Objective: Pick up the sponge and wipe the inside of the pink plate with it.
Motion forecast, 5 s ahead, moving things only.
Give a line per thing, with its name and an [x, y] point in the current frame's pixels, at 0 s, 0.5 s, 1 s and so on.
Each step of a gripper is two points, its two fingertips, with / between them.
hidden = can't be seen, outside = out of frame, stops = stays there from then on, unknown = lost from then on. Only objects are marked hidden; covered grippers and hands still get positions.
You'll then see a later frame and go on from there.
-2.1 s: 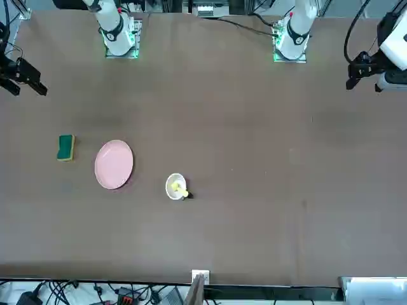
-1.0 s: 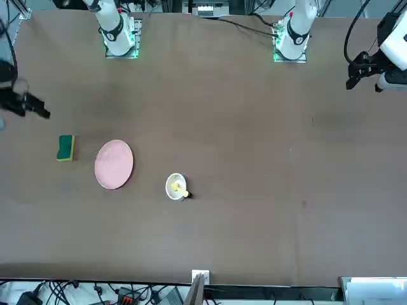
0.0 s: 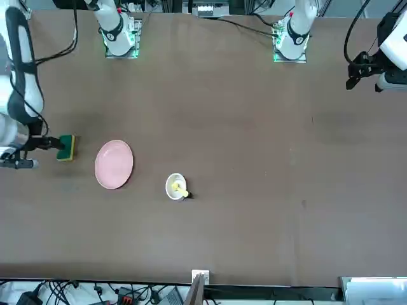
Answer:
green and yellow sponge: [65, 147] [65, 147] [65, 148] [64, 148] [63, 149] [63, 150] [79, 153] [100, 158] [117, 161] [119, 159] [114, 156]
left gripper: [64, 146]/[47, 147] [69, 147]/[53, 148] [71, 147]/[57, 147] [71, 147]/[59, 147] [70, 148]/[60, 148] [69, 148]/[61, 149] [85, 153]/[77, 152] [107, 158]/[98, 157] [124, 162]/[115, 160] [125, 161]/[117, 159] [119, 157]/[111, 156]

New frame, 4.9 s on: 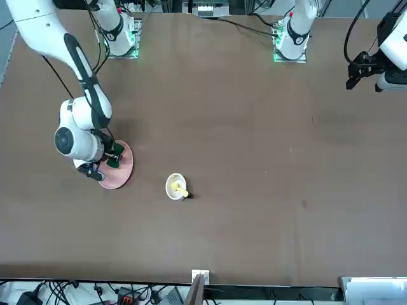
green and yellow sponge: [116, 156] [107, 156] [104, 159] [105, 165] [110, 169] [116, 172] [119, 168] [120, 161] [118, 158] [108, 158] [106, 161]
left gripper: [121, 158]/[113, 156] [113, 157]/[105, 155] [110, 160]/[102, 159] [111, 166]/[103, 164] [116, 170]/[108, 168] [121, 174]/[114, 172] [124, 171]/[117, 168] [125, 165]/[118, 161] [122, 161]/[115, 158] [114, 159]/[106, 157] [111, 163]/[104, 160]

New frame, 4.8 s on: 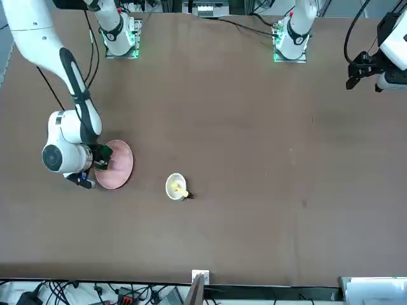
green and yellow sponge: [104, 158] [109, 164] [115, 170] [121, 167] [122, 159] [113, 149] [104, 148] [83, 146] [64, 144] stops
left gripper: [109, 159]/[101, 157] [114, 167]/[107, 164] [120, 172]/[112, 169] [126, 170]/[118, 167] [127, 162]/[120, 159] [118, 153]/[111, 149] [109, 151]/[101, 148] [89, 149]/[81, 146] [70, 146]/[62, 145] [68, 146]/[60, 145] [68, 146]/[58, 146]

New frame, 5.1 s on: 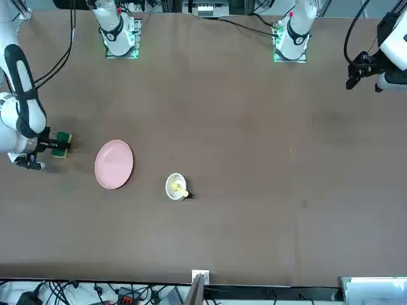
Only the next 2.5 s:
left gripper: [69, 146]/[58, 146] [63, 149]/[46, 148] [39, 152]/[18, 151] [39, 135]/[16, 134] [39, 117]/[13, 117] [39, 104]/[11, 104]

